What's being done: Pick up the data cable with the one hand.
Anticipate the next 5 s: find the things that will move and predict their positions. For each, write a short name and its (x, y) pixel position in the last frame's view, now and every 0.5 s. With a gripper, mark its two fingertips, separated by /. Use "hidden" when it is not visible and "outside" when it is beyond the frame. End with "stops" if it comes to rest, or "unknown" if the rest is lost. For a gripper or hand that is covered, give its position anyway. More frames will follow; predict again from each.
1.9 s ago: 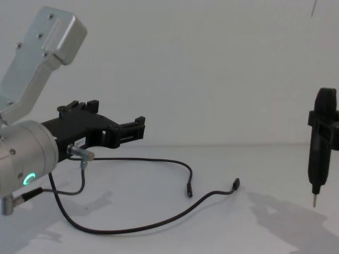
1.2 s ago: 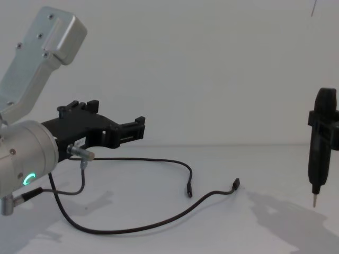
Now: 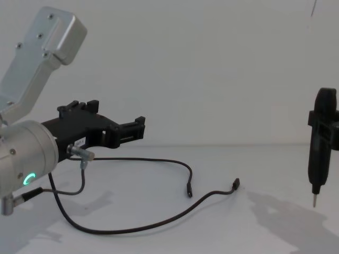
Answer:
left gripper: (141, 127)/(94, 107) (141, 127)/(95, 107) (145, 128)/(99, 107) (162, 129)/(120, 108) (174, 132)/(136, 114) (186, 145)/(152, 131) (202, 164)/(170, 149) (219, 182)/(188, 167) (219, 187)/(190, 172) (219, 192)/(191, 177) (215, 190)/(195, 179)

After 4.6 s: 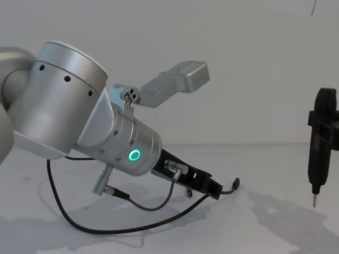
black data cable: (135, 193) (132, 192) (130, 191) (129, 186) (130, 178) (131, 174) stops
black tester pen: (322, 143) (321, 142) (321, 141) (322, 113) (324, 67) (322, 58) (302, 60) (285, 62) (279, 63) (276, 64) (275, 67)
left gripper: (219, 193)/(192, 178) (214, 189)/(196, 180) (209, 186)/(201, 181) (205, 175)/(201, 172) (201, 159)/(198, 154) (193, 149)/(190, 144) (190, 146)/(188, 142) stops
right gripper: (321, 129)/(311, 118) (321, 127)/(311, 117) (321, 126)/(310, 116) (323, 96)/(313, 87) (327, 47)/(317, 41) (325, 36)/(316, 31) (304, 38)/(296, 34) (288, 39)/(280, 35) (281, 40)/(274, 37) (277, 41)/(271, 38) (275, 42)/(269, 40)

